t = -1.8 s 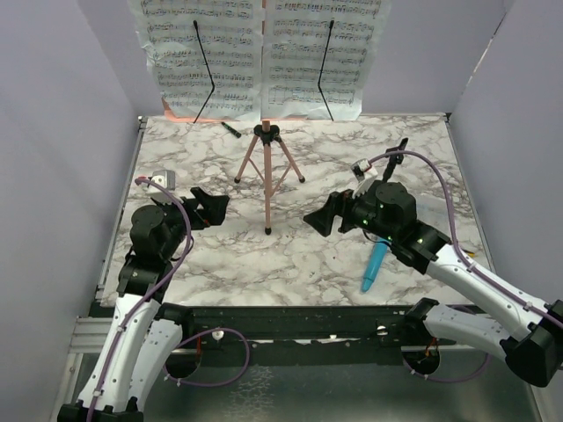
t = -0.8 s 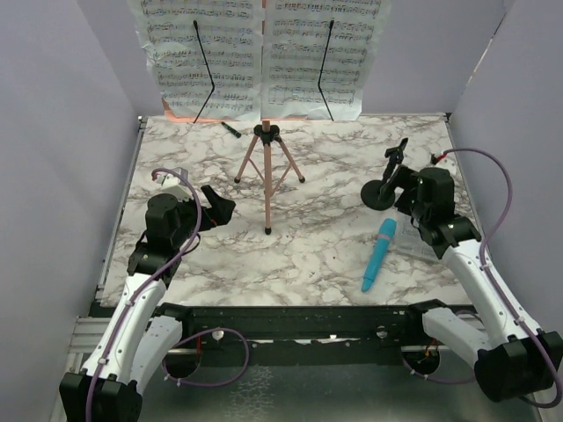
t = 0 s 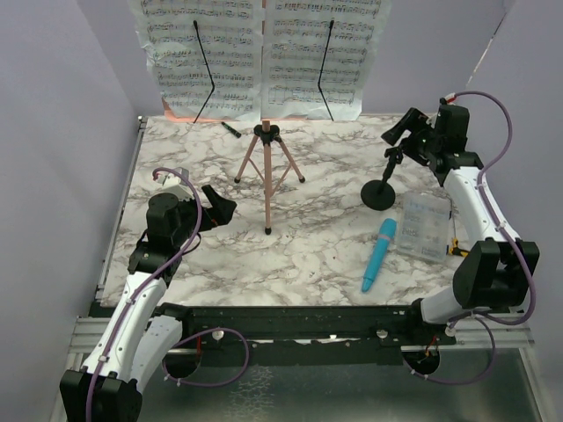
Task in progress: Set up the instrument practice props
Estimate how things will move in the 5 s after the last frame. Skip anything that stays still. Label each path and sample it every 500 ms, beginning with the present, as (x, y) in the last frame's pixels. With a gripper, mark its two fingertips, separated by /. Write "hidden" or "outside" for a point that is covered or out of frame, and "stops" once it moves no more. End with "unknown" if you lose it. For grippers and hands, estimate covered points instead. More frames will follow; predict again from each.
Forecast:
black microphone stand: (384, 178) (378, 177) (369, 179) (352, 196) (348, 215) (352, 213) (355, 212) (355, 212) (355, 212) (354, 212) (324, 226)
robot's left gripper: (210, 208)/(235, 203) (211, 209)/(236, 203) (220, 206)/(242, 201) (246, 196)/(267, 199) (277, 208)/(301, 219) (282, 208)/(307, 220) (297, 210)/(324, 220) (323, 199)/(349, 214) (324, 194)/(350, 213) (318, 200)/(343, 219) (306, 192)/(333, 210)
robot's right gripper: (383, 136)/(403, 149) (385, 140)/(394, 146) (380, 148)/(383, 150) (365, 173)/(367, 175) (335, 195)/(337, 196) (323, 187)/(336, 196) (342, 174)/(362, 177) (379, 174)/(403, 183) (364, 183)/(376, 194) (365, 183)/(368, 188) (355, 187)/(357, 192)

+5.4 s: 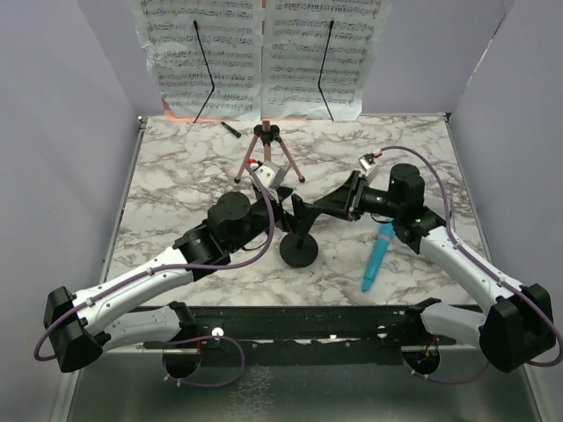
black microphone stand: (299, 237) (290, 250) stops
blue toy microphone: (378, 254) (378, 254) (378, 254) (378, 254) (378, 254) (378, 254) (376, 254) (369, 251) (366, 248) (367, 230) (373, 208)
robot's left gripper: (294, 191)/(322, 208) (292, 195)/(320, 210) (290, 191)/(317, 206) (272, 191)/(302, 198) (252, 189)/(279, 188) (254, 191)/(281, 191) (253, 190)/(279, 191) (252, 189)/(278, 191) (252, 188)/(277, 190) (252, 189)/(278, 191) (254, 190)/(280, 197)
robot's right gripper: (316, 204)/(318, 208) (295, 220)/(298, 223) (296, 210)/(309, 215) (311, 194)/(327, 200) (344, 213)/(365, 225) (370, 237)/(394, 255) (372, 242)/(392, 252) (364, 232)/(382, 239) (365, 227)/(375, 230) (365, 210)/(376, 212) (366, 182)/(377, 179)

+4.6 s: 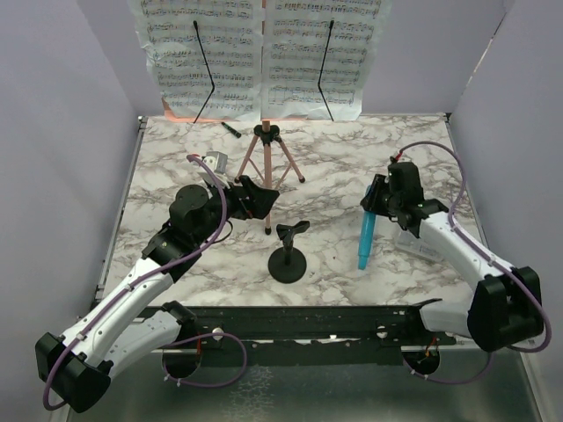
blue toy microphone: (368, 226) (375, 204) (367, 208) (357, 203) (341, 202) (328, 201) (324, 200) (319, 202) (314, 206) (313, 208) (313, 210)
robot's left gripper: (252, 189)/(278, 192) (255, 190)/(281, 199) (265, 202)/(284, 226) (269, 215)/(282, 246) (273, 215)/(285, 248) (283, 219)/(292, 249) (283, 222)/(294, 250) (286, 227)/(290, 235) (288, 230)/(289, 233) stops
robot's right gripper: (365, 202)/(376, 205) (368, 182)/(379, 178) (357, 199)/(366, 187) (352, 195)/(360, 182) (335, 194)/(340, 181) (318, 196)/(322, 182) (316, 195)/(321, 181) (315, 195)/(319, 182) (306, 201)/(310, 187) (302, 204)/(306, 190) (306, 211)/(310, 196)

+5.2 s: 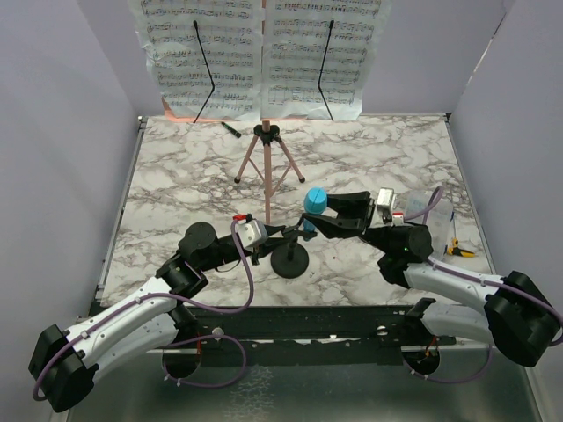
robot's left gripper: (288, 232)/(289, 235) (286, 231)/(289, 238) (279, 218)/(293, 248) (277, 215)/(292, 246) (275, 213)/(293, 242) (270, 205)/(291, 230) (252, 192)/(275, 211) (223, 194)/(244, 201) (201, 202)/(220, 199) (172, 207)/(195, 195) (159, 214)/(185, 199)
robot's right gripper: (304, 211)/(309, 197) (301, 212)/(305, 197) (298, 212)/(302, 197) (293, 218)/(300, 192) (289, 224)/(297, 190) (297, 222)/(310, 189) (319, 227)/(336, 200) (339, 222)/(360, 209) (355, 217)/(376, 212) (365, 207)/(390, 206) (389, 201)/(418, 205)

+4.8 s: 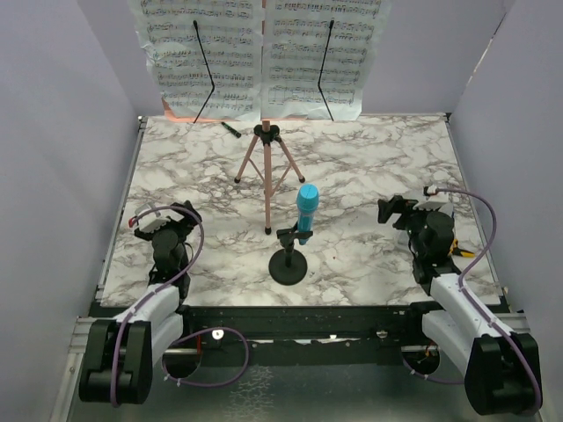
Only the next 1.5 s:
robot's left gripper: (162, 216)/(186, 200) (164, 211)/(192, 201) (181, 197)/(210, 195) (184, 197)/(213, 197)
robot's right gripper: (381, 199)/(409, 201) (391, 202)/(421, 207) (397, 194)/(426, 200) (395, 188)/(425, 194)

